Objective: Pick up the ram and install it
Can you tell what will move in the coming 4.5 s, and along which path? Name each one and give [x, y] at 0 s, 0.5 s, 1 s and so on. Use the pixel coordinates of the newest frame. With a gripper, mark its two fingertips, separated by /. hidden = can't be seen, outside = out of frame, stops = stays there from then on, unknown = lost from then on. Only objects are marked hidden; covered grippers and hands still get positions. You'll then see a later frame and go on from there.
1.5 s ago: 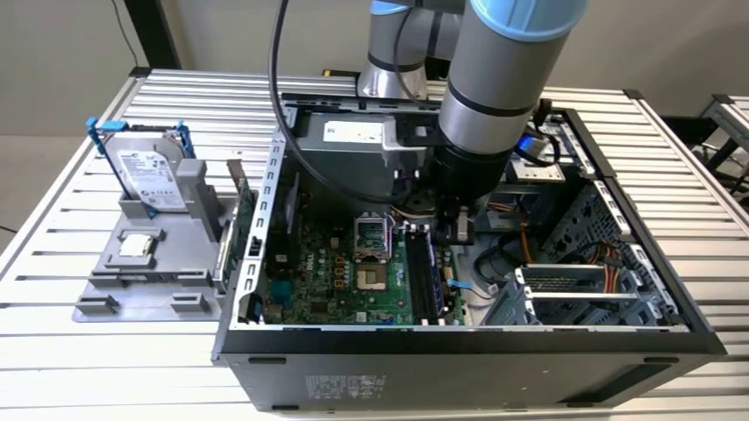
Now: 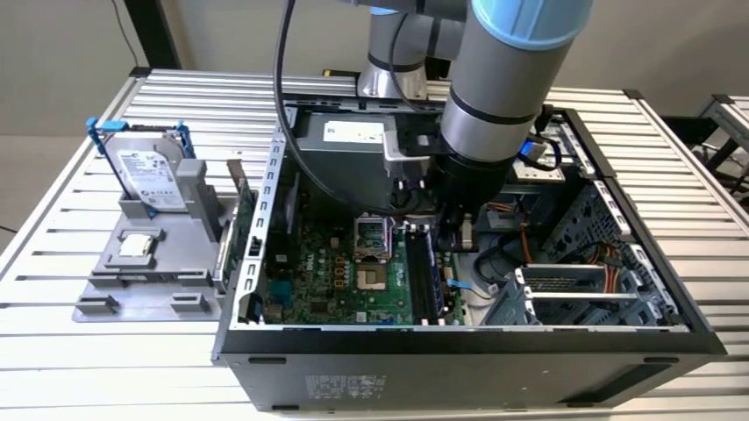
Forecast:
gripper: [439, 247]/[439, 247] [439, 248]/[439, 248] [439, 251]/[439, 251] [438, 256]/[438, 256] [437, 260]/[437, 260] [436, 264]/[436, 264] [436, 262]/[436, 262] [439, 255]/[439, 255] [441, 249]/[441, 249] [443, 243]/[443, 243]

